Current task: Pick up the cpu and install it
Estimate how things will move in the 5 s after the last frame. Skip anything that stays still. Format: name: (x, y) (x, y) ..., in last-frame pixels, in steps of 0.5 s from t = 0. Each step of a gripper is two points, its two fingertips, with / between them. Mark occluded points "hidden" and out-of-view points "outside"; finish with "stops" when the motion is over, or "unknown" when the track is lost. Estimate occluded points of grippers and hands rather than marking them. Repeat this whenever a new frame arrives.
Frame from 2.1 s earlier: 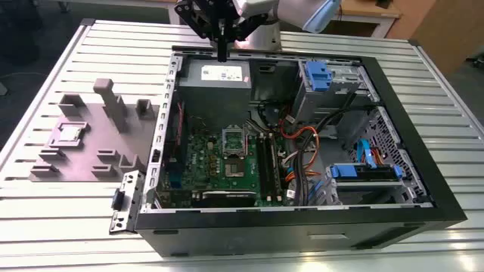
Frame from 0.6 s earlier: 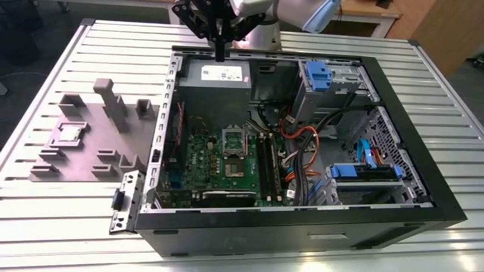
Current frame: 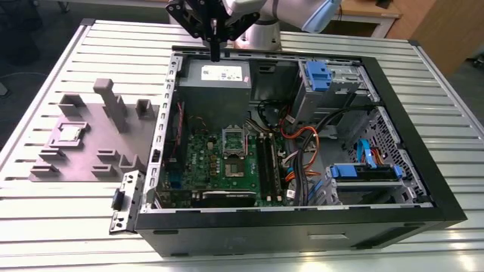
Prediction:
gripper: (217, 61)/(217, 61) (215, 61)/(215, 61) (215, 61)/(215, 61) (215, 61)/(214, 61) (214, 61)/(214, 61) (214, 61)/(213, 61) (212, 61)/(211, 61) (209, 61)/(208, 61) (206, 61)/(205, 61) stops

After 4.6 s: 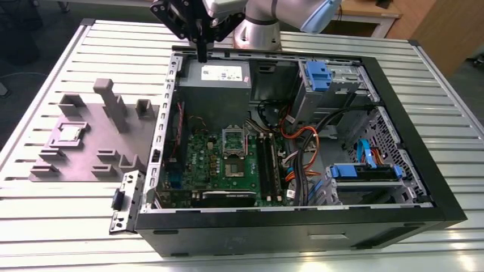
gripper: (205, 62)/(205, 62) (203, 63)/(203, 63) (199, 62)/(199, 62) (199, 62)/(198, 62) (197, 63)/(197, 63) (195, 63)/(195, 63) (189, 63)/(189, 63) (183, 63)/(183, 63) (176, 64)/(176, 64) stops

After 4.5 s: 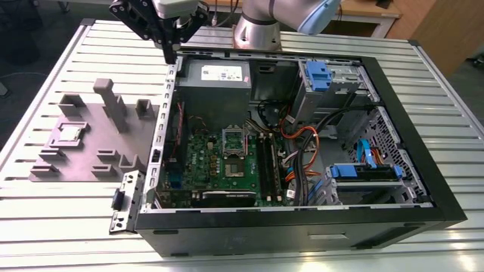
gripper: (174, 64)/(173, 64) (174, 64)/(173, 64) (171, 64)/(170, 64) (163, 64)/(163, 64) (157, 64)/(156, 64) (151, 64)/(151, 64) (150, 64)/(149, 64) (150, 64)/(149, 64) (148, 64)/(148, 64) (144, 63)/(144, 63) (140, 63)/(140, 63)

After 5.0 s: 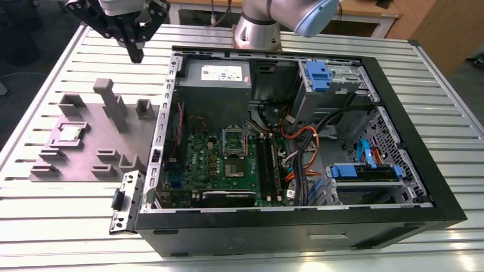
gripper: (140, 63)/(140, 63) (136, 63)/(136, 63) (129, 64)/(128, 64) (120, 64)/(120, 64) (115, 64)/(115, 64) (107, 64)/(107, 64) (98, 64)/(98, 64) (92, 64)/(91, 64) (91, 64)/(91, 64) (90, 64)/(90, 64) (83, 63)/(82, 63)

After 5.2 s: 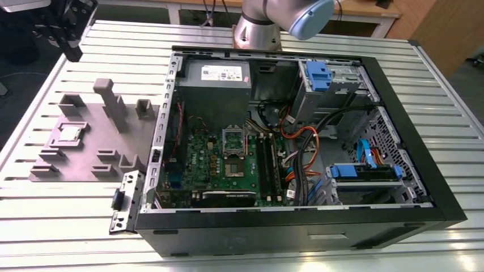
gripper: (79, 63)/(78, 63) (69, 63)/(69, 63) (66, 63)/(66, 63) (66, 63)/(65, 63) (66, 63)/(65, 63) (66, 63)/(65, 63) (65, 63)/(65, 63) (62, 63)/(61, 63) stops

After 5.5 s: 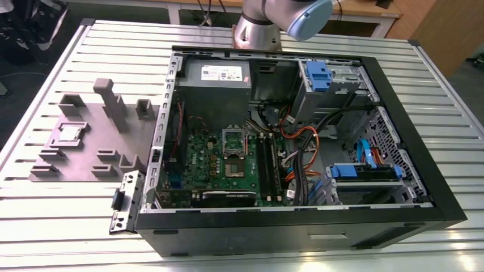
gripper: (50, 66)/(50, 66) (40, 69)/(39, 69) (32, 70)/(31, 70) (29, 71)/(28, 71) (28, 71)/(28, 70) (28, 71)/(27, 70) (31, 71)/(24, 70) (36, 71)/(17, 70) (41, 70)/(11, 69) (44, 73)/(11, 71) (45, 74)/(12, 74)

